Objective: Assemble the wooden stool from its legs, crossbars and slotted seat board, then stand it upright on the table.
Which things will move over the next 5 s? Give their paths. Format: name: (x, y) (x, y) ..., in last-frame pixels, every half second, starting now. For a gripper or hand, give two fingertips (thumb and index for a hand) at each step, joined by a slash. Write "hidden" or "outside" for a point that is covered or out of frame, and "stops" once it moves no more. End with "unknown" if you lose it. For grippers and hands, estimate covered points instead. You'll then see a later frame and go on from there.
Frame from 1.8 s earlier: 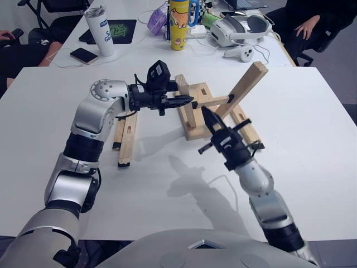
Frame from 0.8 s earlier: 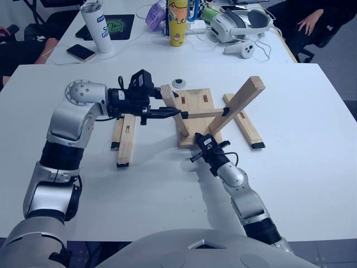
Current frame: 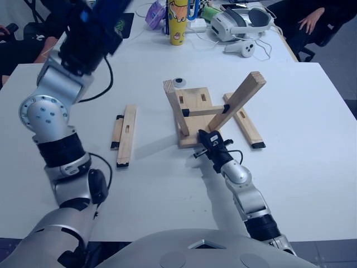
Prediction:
slotted wooden seat board: (198, 117) (197, 116) (198, 115) (198, 113) (197, 110) (197, 107) (197, 106) (200, 105) (192, 103) (179, 105) (171, 105)
wooden stool leg: (176, 107) (176, 107) (175, 104) (174, 100) (172, 95) (171, 89) (171, 88) (175, 85) (160, 73) (144, 63) (142, 57)
wooden stool leg: (237, 102) (236, 100) (235, 100) (233, 100) (230, 99) (228, 94) (228, 94) (231, 93) (199, 91) (160, 91) (137, 86)
short wooden crossbar: (205, 111) (204, 111) (203, 109) (202, 107) (200, 103) (198, 98) (198, 97) (202, 95) (178, 87) (153, 80) (143, 74)
left gripper: (132, 1)/(117, 0) (197, 51)/(189, 50) (174, 33)/(166, 32) (151, 15)/(144, 14) (129, 18)/(123, 19) (137, 68)/(134, 69) (134, 74)/(132, 75) (164, 83)/(161, 84) (160, 107)/(157, 106) (154, 123)/(152, 121) (151, 122)/(149, 120)
right gripper: (198, 131)/(201, 130) (197, 129)/(199, 128) (195, 127)/(197, 126) (193, 125)/(196, 123) (190, 121)/(192, 120) (184, 122)/(186, 121) (245, 117)/(248, 117) (238, 99)/(242, 98) (214, 95)/(217, 93) (178, 104)/(180, 102) (174, 104)/(175, 102)
human hand on the right: (298, 22)/(300, 30) (296, 21)/(297, 28) (293, 23)/(295, 30) (290, 24)/(293, 31) (286, 26)/(289, 32) (276, 21)/(279, 27) (272, 17)/(274, 24) outside outside outside outside

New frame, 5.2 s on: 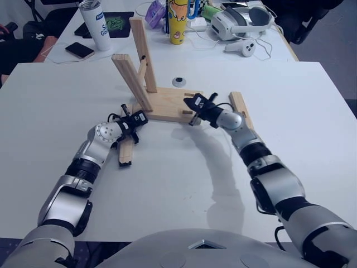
slotted wooden seat board: (169, 105) (169, 107) (180, 118) (184, 123) stops
wooden stool leg: (144, 55) (151, 56) (194, 59) (212, 69) stops
wooden stool leg: (132, 83) (134, 81) (152, 70) (162, 69) stops
short wooden crossbar: (142, 71) (145, 71) (174, 69) (186, 75) stops
short wooden crossbar: (116, 132) (113, 133) (114, 132) (114, 132) (115, 132) (114, 132) (114, 132) (113, 132) (117, 128) (136, 113) (157, 104)
left gripper: (148, 119)/(146, 117) (162, 124)/(161, 122) (163, 122)/(161, 120) (147, 116)/(144, 114) (102, 104)/(90, 104) (120, 118)/(104, 117) (119, 124)/(104, 124) (118, 127)/(106, 128) (121, 126)/(112, 125) (143, 114)/(134, 108) (164, 106)/(156, 98)
right gripper: (183, 100)/(185, 98) (183, 116)/(184, 114) (181, 125)/(182, 123) (190, 108)/(192, 106) (220, 117)/(224, 116) (221, 107)/(229, 106) (223, 111)/(231, 111) (227, 111)/(234, 112) (226, 109)/(233, 110) (204, 102)/(210, 103) (186, 94)/(192, 95)
human hand on the right: outside outside (297, 26)/(295, 29) (300, 26)/(298, 29) (301, 25)/(299, 29) (296, 22)/(294, 25) (291, 21)/(289, 24) outside outside outside outside

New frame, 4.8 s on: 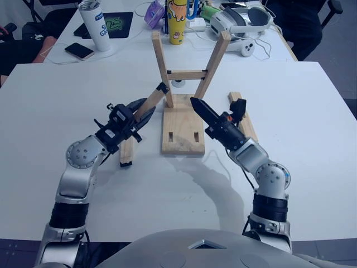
short wooden crossbar: (148, 104) (170, 103) (175, 107) (177, 108) (235, 110) (260, 89) (260, 96) (259, 100) (255, 102) (253, 103) (250, 102)
left gripper: (156, 106)/(147, 98) (176, 106)/(168, 97) (182, 109)/(174, 101) (184, 111)/(176, 102) (166, 89)/(150, 79) (168, 92)/(153, 82) stops
right gripper: (190, 98)/(196, 99) (180, 88)/(186, 89) (182, 87)/(189, 87) (184, 90)/(191, 88) (244, 93)/(253, 89) (271, 70)/(280, 68) (270, 78)/(279, 76) (269, 84)/(277, 82) (260, 86)/(267, 84) (257, 88)/(264, 86) (253, 88)/(260, 85)
human hand on the right: outside outside outside (296, 27)/(296, 35) (289, 28)/(292, 32) (287, 26)/(289, 30) stops

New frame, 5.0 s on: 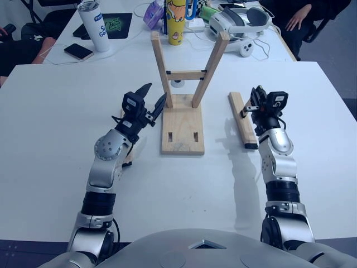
short wooden crossbar: (250, 102) (252, 101) (251, 101) (250, 101) (250, 101) (250, 101) (250, 100) (251, 98) (251, 98) (250, 98) (256, 93)
wooden stool leg: (243, 120) (243, 119) (243, 119) (243, 119) (243, 119) (243, 119) (243, 118) (242, 116) (242, 116) (242, 115) (246, 110)
left gripper: (167, 92)/(152, 83) (168, 93)/(153, 84) (170, 98)/(155, 89) (172, 97)/(157, 89) (174, 96)/(159, 87) (180, 99)/(165, 90) (184, 101)/(168, 93) (189, 103)/(173, 96) (186, 106)/(171, 99) (184, 109)/(169, 102) (181, 111)/(166, 104)
right gripper: (253, 88)/(260, 85) (245, 100)/(258, 101) (264, 51)/(281, 51) (268, 33)/(277, 32) (262, 44)/(266, 44) (280, 22)/(285, 23) (280, 10)/(285, 10) (260, 56)/(265, 56) (252, 79)/(260, 79) (243, 103)/(254, 102) (239, 117)/(254, 116)

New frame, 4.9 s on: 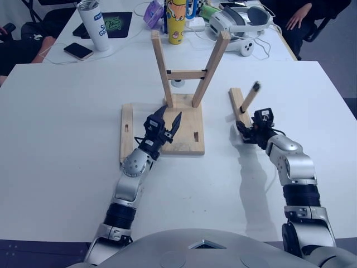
slotted wooden seat board: (184, 123) (184, 123) (184, 123) (184, 123) (184, 123) (184, 123) (184, 123) (184, 123) (184, 123) (187, 112) (187, 110)
wooden stool leg: (212, 69) (211, 69) (210, 69) (210, 69) (211, 69) (212, 69) (212, 69) (212, 69) (212, 69) (206, 57) (204, 54)
wooden stool leg: (162, 69) (162, 69) (161, 69) (161, 69) (162, 69) (163, 69) (163, 69) (163, 69) (163, 69) (162, 61) (161, 60)
short wooden crossbar: (187, 75) (186, 75) (185, 75) (185, 75) (186, 75) (187, 75) (187, 75) (187, 75) (187, 75) (185, 64) (184, 62)
short wooden crossbar: (250, 98) (279, 76) (308, 53) (337, 31) (279, 52) (240, 72) (234, 85) (215, 85) (166, 56) (174, 42) (189, 58)
wooden stool leg: (242, 115) (262, 89) (283, 63) (303, 37) (239, 73) (199, 103) (196, 116) (179, 111) (133, 78) (140, 61) (156, 72)
left gripper: (182, 112)/(167, 104) (179, 107)/(165, 100) (176, 103)/(162, 95) (173, 98)/(160, 91) (175, 84)/(166, 78) (176, 80)/(170, 77) (180, 93)/(170, 91) (167, 95)/(157, 92) (124, 64)/(114, 61) (137, 51)/(125, 44) (159, 69)/(146, 58)
right gripper: (236, 121)/(250, 120) (253, 100)/(268, 101) (271, 79)/(286, 83) (288, 59)/(305, 64) (243, 97)/(255, 93) (214, 127)/(222, 116) (211, 138)/(218, 126) (217, 137)/(222, 126) (209, 150)/(214, 137) (205, 138)/(210, 124) (207, 122)/(214, 115)
human hand on the left: (2, 34)/(7, 33) (1, 34)/(6, 34) (1, 35)/(5, 34) (1, 35)/(4, 35) (2, 34)/(7, 34) (3, 33)/(8, 33) (3, 33)/(9, 32) (3, 32)/(9, 30) (14, 21)/(18, 19) (19, 24)/(24, 24) (19, 26)/(25, 26)

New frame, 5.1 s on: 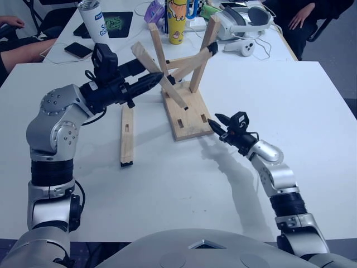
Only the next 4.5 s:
slotted wooden seat board: (187, 110) (187, 110) (187, 110) (187, 110) (187, 110) (186, 110) (186, 110) (181, 108) (178, 104) (177, 103)
wooden stool leg: (204, 54) (204, 54) (204, 54) (204, 54) (204, 54) (203, 54) (204, 55) (192, 54) (184, 48) (183, 46)
wooden stool leg: (161, 60) (161, 60) (161, 60) (161, 60) (161, 60) (161, 61) (162, 62) (152, 62) (145, 59) (144, 57)
short wooden crossbar: (184, 62) (184, 62) (184, 62) (184, 62) (183, 62) (183, 63) (184, 63) (173, 62) (165, 58) (164, 55)
short wooden crossbar: (193, 63) (199, 84) (198, 89) (197, 94) (196, 96) (196, 96) (198, 100) (193, 98) (190, 92) (189, 90)
wooden stool leg: (160, 76) (168, 92) (168, 96) (167, 99) (166, 100) (165, 100) (170, 102) (167, 102) (165, 97) (165, 95)
left gripper: (164, 74)/(151, 62) (173, 91)/(161, 79) (172, 95)/(160, 82) (170, 99)/(159, 84) (168, 101)/(158, 85) (168, 101)/(159, 84) (174, 104)/(166, 88) (172, 103)/(164, 89) (170, 107)/(159, 87) (176, 110)/(158, 84)
right gripper: (208, 119)/(215, 114) (202, 122)/(205, 121) (202, 122)/(205, 121) (202, 121)/(205, 120) (202, 120)/(205, 119) (201, 120)/(205, 119) (200, 120)/(203, 119) (194, 127)/(197, 126) (196, 131)/(199, 129) (207, 129)/(209, 128)
human hand on the right: (289, 26)/(291, 30) (304, 25)/(303, 33) (304, 26)/(306, 34) (305, 27)/(309, 34) (299, 26)/(304, 34) (296, 25)/(300, 33) (296, 26)/(300, 34) (293, 30)/(297, 38) (296, 29)/(300, 36) (297, 25)/(301, 32)

